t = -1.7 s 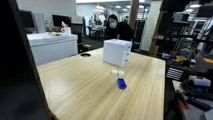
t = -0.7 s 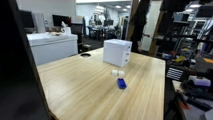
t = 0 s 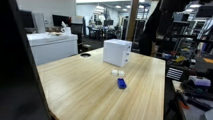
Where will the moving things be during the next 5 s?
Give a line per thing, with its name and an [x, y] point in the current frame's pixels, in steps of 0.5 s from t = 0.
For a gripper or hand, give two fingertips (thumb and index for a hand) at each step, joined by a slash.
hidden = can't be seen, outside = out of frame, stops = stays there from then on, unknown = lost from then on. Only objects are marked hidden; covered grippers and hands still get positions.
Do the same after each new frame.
human hand on the left: [155, 52]/[153, 54] [160, 50]/[158, 52] outside outside outside outside outside outside outside outside outside
gripper: [162, 42]/[158, 45] [157, 40]/[153, 42] [154, 39]/[151, 42] [151, 41]/[147, 44] [147, 42]/[143, 45] [146, 42]/[142, 45] [144, 43]/[140, 46] [140, 46]/[136, 50] [134, 46]/[130, 49] [131, 49]/[130, 50] [131, 50]/[130, 50]

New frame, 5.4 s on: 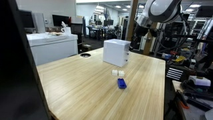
white plastic drawer: [119, 46] [119, 46] [119, 46] [120, 46] [123, 46] [127, 47] [130, 48] [133, 49] [135, 50] stops
gripper: [131, 50]/[130, 51] [131, 48]/[129, 50] [130, 49]/[129, 49] [131, 49]/[130, 50] [134, 50]/[134, 50] [139, 52]/[138, 53] [143, 53]/[143, 54] [145, 53]/[145, 54] [147, 52]/[146, 53] [149, 52]/[148, 54] [151, 45]/[148, 49]

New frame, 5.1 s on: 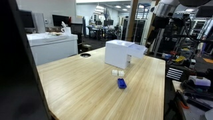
gripper: [150, 44]/[147, 48] [145, 45]/[143, 47] [141, 49]/[141, 49] [142, 50]/[142, 50] [145, 49]/[145, 50] [145, 49]/[145, 49] [136, 43]/[136, 43] [131, 45]/[131, 45] [131, 51]/[129, 53] [130, 56]/[127, 60] [128, 62]/[127, 67]

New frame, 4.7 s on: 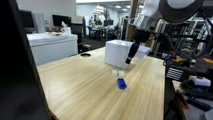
blue toy block: [122, 83] [122, 83] [122, 83] [122, 84] [123, 85] [123, 84] [122, 82] [121, 74] [119, 70] [117, 58] [119, 47]
white toy block: [121, 73] [121, 73] [121, 73] [121, 73] [121, 73] [121, 73] [121, 73] hidden [124, 70] stops
gripper: [129, 58]/[127, 63] [126, 64]/[127, 71] [125, 72]/[131, 81] [122, 76]/[130, 86] [120, 80]/[126, 92] [120, 81]/[125, 93] [119, 80]/[122, 90] [119, 72]/[119, 80] [119, 69]/[116, 75] [117, 60]/[112, 65] [120, 44]/[113, 47]

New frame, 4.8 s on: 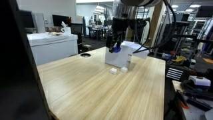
blue toy block: [115, 49] [124, 44] [133, 39] [139, 39] [141, 44] hidden hidden hidden hidden hidden hidden
gripper: [117, 50]/[111, 53] [125, 38]/[118, 39] [135, 36]/[128, 37] [141, 41]/[136, 42] [142, 45]/[138, 46] [142, 47]/[139, 48] [137, 40]/[133, 41] [127, 42]/[122, 42] [122, 52]/[117, 57] [123, 59]/[118, 65] [124, 63]/[118, 68]

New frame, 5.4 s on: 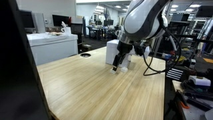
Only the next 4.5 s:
gripper: [120, 64]/[115, 70] [118, 64]/[112, 69] [115, 69]/[108, 73] [111, 71]/[106, 74] [110, 70]/[109, 71] [111, 64]/[108, 67] [118, 67]/[111, 72] [118, 69]/[113, 75] [116, 69]/[112, 76] [116, 70]/[113, 76]

